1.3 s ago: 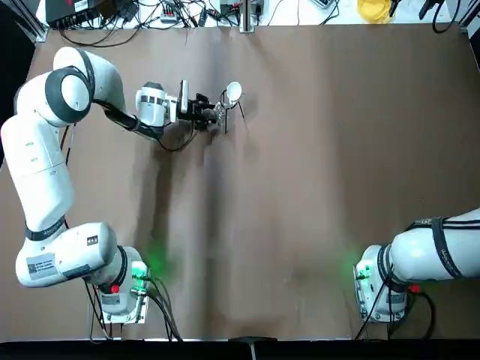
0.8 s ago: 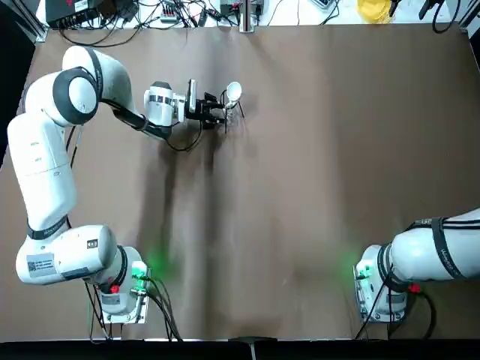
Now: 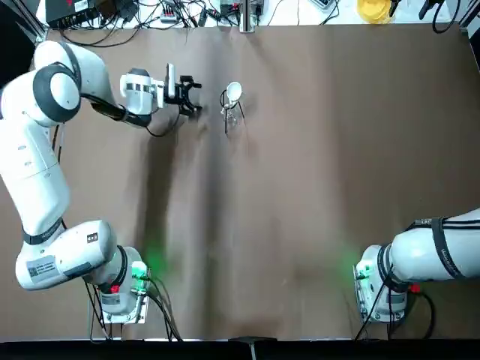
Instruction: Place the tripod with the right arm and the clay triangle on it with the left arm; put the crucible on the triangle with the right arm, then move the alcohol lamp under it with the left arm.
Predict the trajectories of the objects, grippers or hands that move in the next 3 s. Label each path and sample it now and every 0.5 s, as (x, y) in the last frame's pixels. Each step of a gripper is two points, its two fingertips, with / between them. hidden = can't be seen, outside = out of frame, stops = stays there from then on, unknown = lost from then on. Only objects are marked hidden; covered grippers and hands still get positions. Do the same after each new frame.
left gripper: (202, 85)/(202, 108) (184, 66)/(184, 87) (179, 49)/(178, 66) (169, 49)/(167, 52) (152, 49)/(133, 44) (138, 40)/(111, 40) (131, 39)/(102, 40)

